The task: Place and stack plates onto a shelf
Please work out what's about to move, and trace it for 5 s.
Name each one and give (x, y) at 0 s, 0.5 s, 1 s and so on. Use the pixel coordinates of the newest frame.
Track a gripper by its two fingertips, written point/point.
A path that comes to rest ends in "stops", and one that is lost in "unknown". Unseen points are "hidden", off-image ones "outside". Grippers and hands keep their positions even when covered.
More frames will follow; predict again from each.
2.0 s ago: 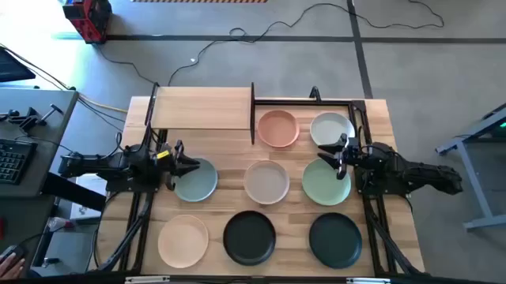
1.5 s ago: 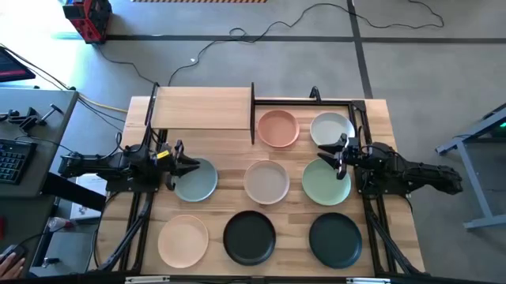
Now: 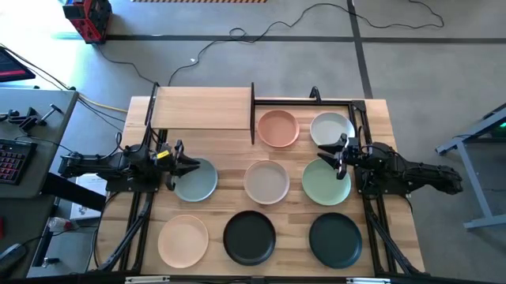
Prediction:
robot's left gripper: (200, 164)/(200, 167) (200, 164)/(200, 167) (200, 163)/(199, 166) (200, 160)/(199, 162) (196, 145)/(196, 148) (194, 139)/(194, 141) (191, 133)/(191, 134) (168, 113)/(168, 115) (166, 94)/(168, 96) (176, 91)/(179, 93) (189, 99)/(192, 101)
robot's right gripper: (317, 154)/(318, 148) (317, 154)/(318, 147) (317, 154)/(318, 148) (317, 154)/(318, 147) (317, 154)/(318, 147) (318, 150)/(318, 146) (319, 149)/(319, 144) (343, 125)/(344, 119) (337, 105)/(342, 99) (320, 103)/(327, 98) (315, 118)/(322, 114)

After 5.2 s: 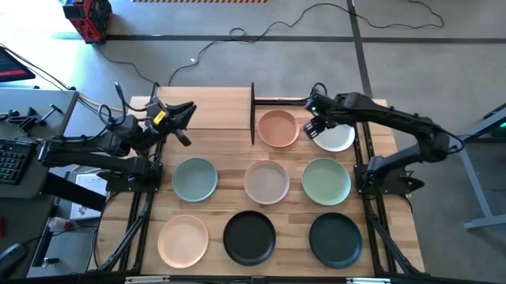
white plate: (332, 132) (332, 132) (332, 132) (332, 132) (332, 132) (332, 132) (331, 131) (327, 125) (313, 106) (299, 92) (291, 91)
robot's left gripper: (195, 103)/(197, 106) (198, 106)/(200, 108) (198, 105)/(200, 108) (198, 105)/(200, 108) (198, 105)/(200, 108) (198, 105)/(200, 108) (198, 106)/(200, 108) (199, 108)/(201, 110) (200, 110)/(202, 113) (202, 114)/(204, 117) (208, 119)/(209, 122)
robot's right gripper: (316, 124)/(322, 120) (314, 138)/(320, 134) (313, 145)/(319, 141) (312, 147)/(317, 142) (313, 149)/(317, 144) (316, 145)/(316, 145) (316, 145)/(316, 145) (309, 136)/(309, 136) (301, 121)/(301, 121) (293, 110)/(293, 110) (289, 114)/(289, 114)

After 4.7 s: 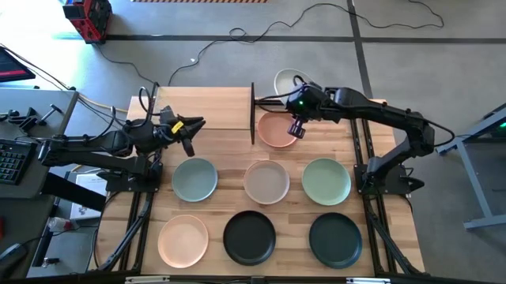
white plate: (294, 88) (289, 92) (286, 93) (266, 107) (258, 133) (262, 147) (262, 155) (257, 153) (261, 153) stops
robot's left gripper: (204, 118)/(206, 121) (209, 120)/(211, 122) (209, 121)/(212, 123) (208, 116)/(210, 116) (219, 130)/(221, 130) (220, 138)/(221, 139) (208, 134)/(210, 135) (211, 141)/(215, 142) (225, 143)/(228, 144) (233, 146)/(236, 146) (237, 148)/(241, 149)
robot's right gripper: (291, 111)/(291, 111) (288, 116)/(288, 116) (287, 119)/(287, 119) (276, 133)/(276, 133) (272, 158)/(272, 158) (274, 176)/(274, 176) (271, 178)/(271, 178) (269, 175)/(269, 175) (274, 175)/(274, 175) stops

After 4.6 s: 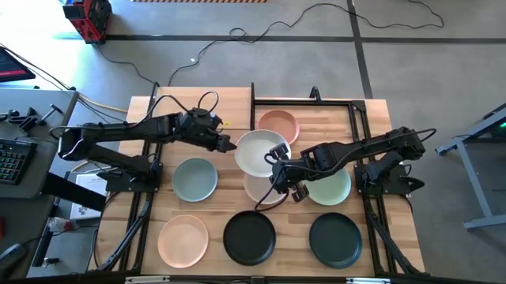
white plate: (263, 153) (262, 152) (261, 152) (261, 150) (260, 150) (259, 150) (256, 142) (243, 124) (230, 96) (217, 81) (224, 92)
robot's left gripper: (234, 147)/(237, 148) (238, 149)/(241, 150) (238, 149)/(240, 150) (239, 148)/(239, 148) (238, 150)/(239, 150) (239, 148)/(239, 148) (234, 139)/(234, 139) (222, 122)/(222, 122) (209, 100)/(209, 100) (195, 88)/(195, 88) (203, 96)/(203, 96)
robot's right gripper: (275, 175)/(275, 175) (275, 174)/(275, 174) (273, 174)/(273, 174) (272, 171)/(272, 171) (273, 173)/(271, 170) (274, 174)/(271, 168) (276, 168)/(275, 161) (279, 162)/(280, 155) (279, 155)/(280, 148) (284, 141)/(286, 134) (286, 139)/(288, 132)

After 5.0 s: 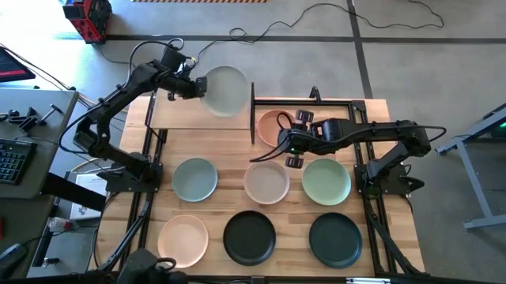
white plate: (224, 92) (224, 95) (225, 98) (225, 102) stops
robot's left gripper: (203, 96)/(203, 96) (200, 102)/(200, 102) (204, 105)/(205, 105) (203, 105)/(204, 105) (202, 105)/(204, 104) (199, 102)/(203, 101) (203, 107)/(206, 107) (208, 136)/(209, 138) (209, 154)/(210, 157) (209, 155)/(211, 158) (211, 157)/(213, 160)
robot's right gripper: (286, 139)/(288, 132) (287, 139)/(288, 133) (287, 139)/(288, 133) (288, 140)/(289, 133) (288, 140)/(290, 133) (288, 140)/(290, 133) (285, 153)/(287, 146) (280, 160)/(283, 154) (286, 175)/(290, 171) (299, 188)/(304, 184) (303, 192)/(307, 188)

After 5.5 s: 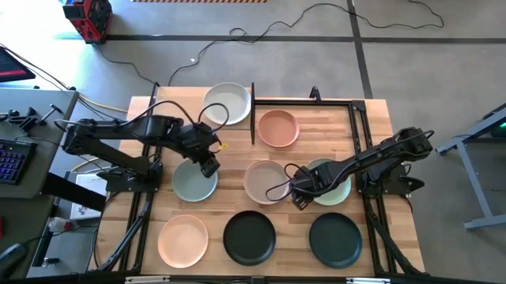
light green plate: (327, 181) (327, 181) (327, 181) (318, 179) (310, 177) (283, 165) (268, 161) (261, 165) stops
robot's left gripper: (216, 161)/(218, 164) (217, 161)/(219, 165) (217, 161)/(219, 165) (217, 161)/(219, 165) (216, 161)/(219, 164) (216, 161)/(219, 164) (216, 162)/(220, 163) (223, 161)/(227, 161) (230, 165)/(234, 165) (233, 166)/(237, 166) (234, 166)/(238, 166)
robot's right gripper: (305, 195)/(308, 192) (305, 196)/(308, 193) (306, 196)/(309, 193) (308, 195)/(308, 194) (297, 191)/(297, 191) (284, 182)/(284, 182) (281, 180)/(281, 180) (278, 186)/(278, 186) (278, 189)/(278, 189) (277, 185)/(277, 185) (277, 184)/(277, 184)

